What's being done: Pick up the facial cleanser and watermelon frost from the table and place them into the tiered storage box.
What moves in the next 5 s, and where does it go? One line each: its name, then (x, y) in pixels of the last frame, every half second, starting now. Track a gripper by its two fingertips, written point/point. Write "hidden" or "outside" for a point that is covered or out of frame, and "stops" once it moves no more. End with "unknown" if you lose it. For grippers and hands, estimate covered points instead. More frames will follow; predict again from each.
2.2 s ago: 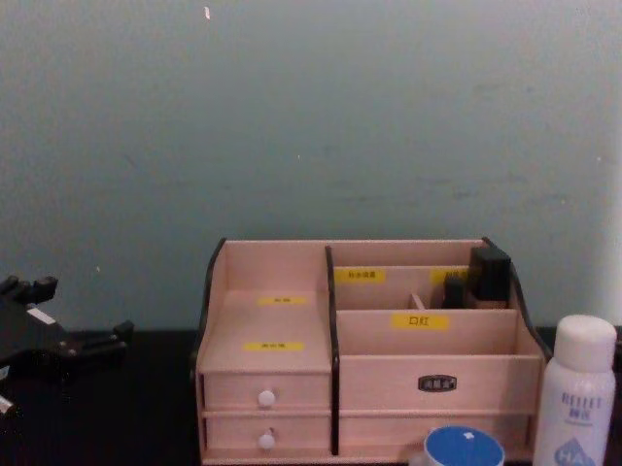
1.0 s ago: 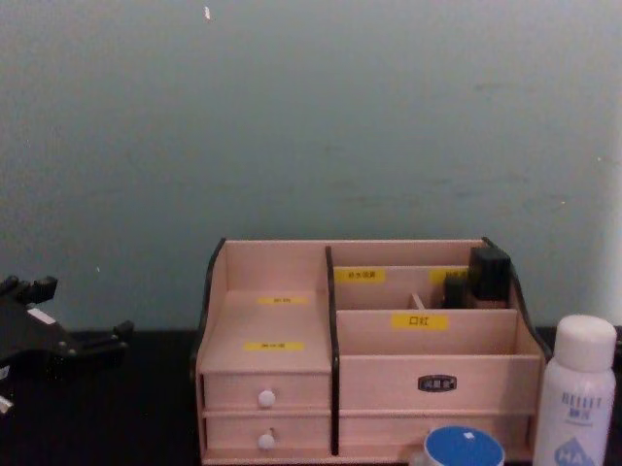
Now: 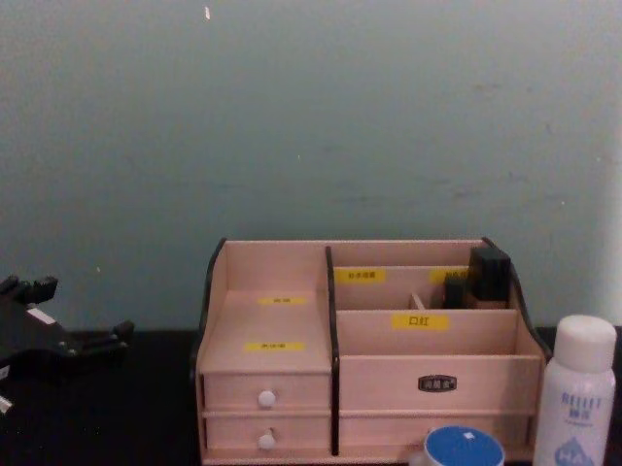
white spray bottle: (576, 419) (576, 419) (576, 419) (576, 419) (576, 419) (577, 419) (578, 418) (583, 378) (558, 290) (498, 231) (443, 212)
robot's right gripper: outside outside (578, 427)/outside (554, 414)/(620, 378) (543, 411)/(609, 376) (547, 407)/(604, 378) (556, 402)/(595, 382) (566, 375)/(605, 354) (550, 259)/(588, 242) (473, 208)/(509, 194) (424, 194)/(458, 184)

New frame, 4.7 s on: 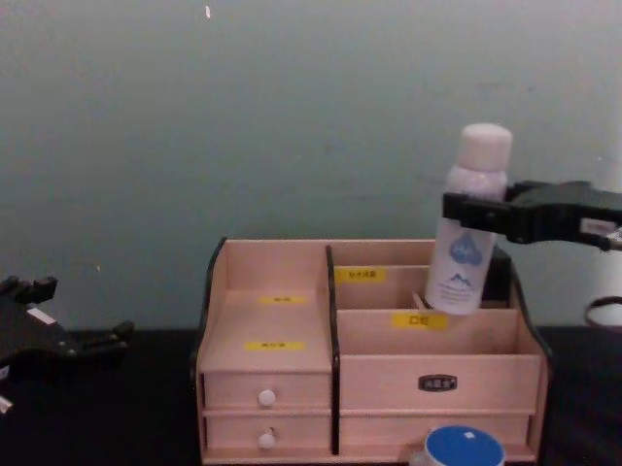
white spray bottle: (469, 219) (425, 208) (402, 215) (394, 236) (393, 267) (389, 283) (386, 283) stops
robot's right gripper: (452, 203)/(487, 191) (407, 191)/(441, 182) (382, 198)/(416, 188) (378, 220)/(411, 210) (375, 255)/(408, 244) (371, 271)/(404, 259) (369, 272)/(405, 259) (361, 276)/(416, 255) (370, 263)/(426, 243) (420, 305)/(475, 276) (476, 415)/(528, 371)

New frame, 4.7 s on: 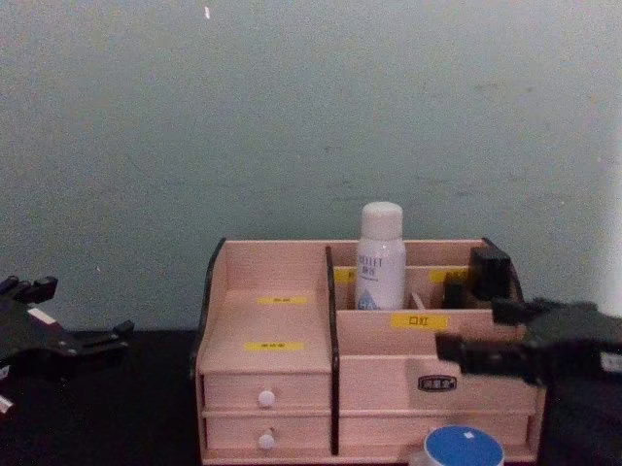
clear jar with blue lid: (458, 464) (458, 464) (458, 464) (458, 464) (458, 464) (458, 464) (457, 464) (457, 464) (441, 430) (417, 371) (393, 312)
robot's right gripper: (444, 347)/(498, 312) (489, 457)/(538, 405) outside/(540, 436) outside/(517, 436) outside/(493, 432) outside/(482, 431) outside/(483, 431) outside/(475, 436) outside/(479, 430) (437, 390)/(470, 355) (382, 295)/(417, 269)

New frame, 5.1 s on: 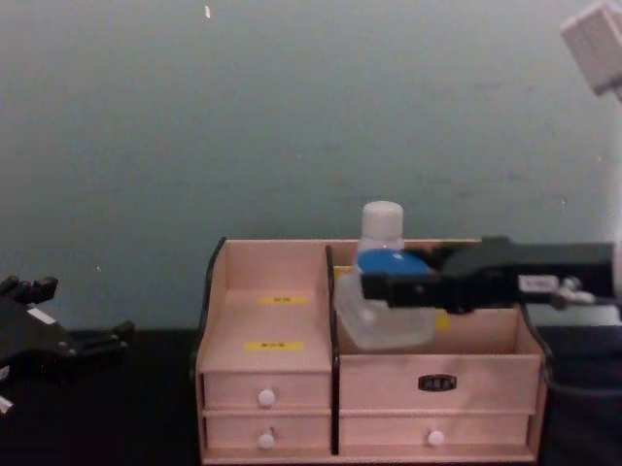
clear jar with blue lid: (388, 300) (331, 282) (285, 277) (278, 293) (277, 304) stops
robot's right gripper: (368, 284)/(404, 259) (301, 256)/(338, 237) (264, 260)/(302, 242) (255, 283)/(293, 265) (256, 289)/(294, 269) (250, 292)/(301, 266) (250, 282)/(302, 257) (285, 214)/(340, 195) (401, 165)/(460, 150) (526, 199)/(597, 182) (586, 291)/outside

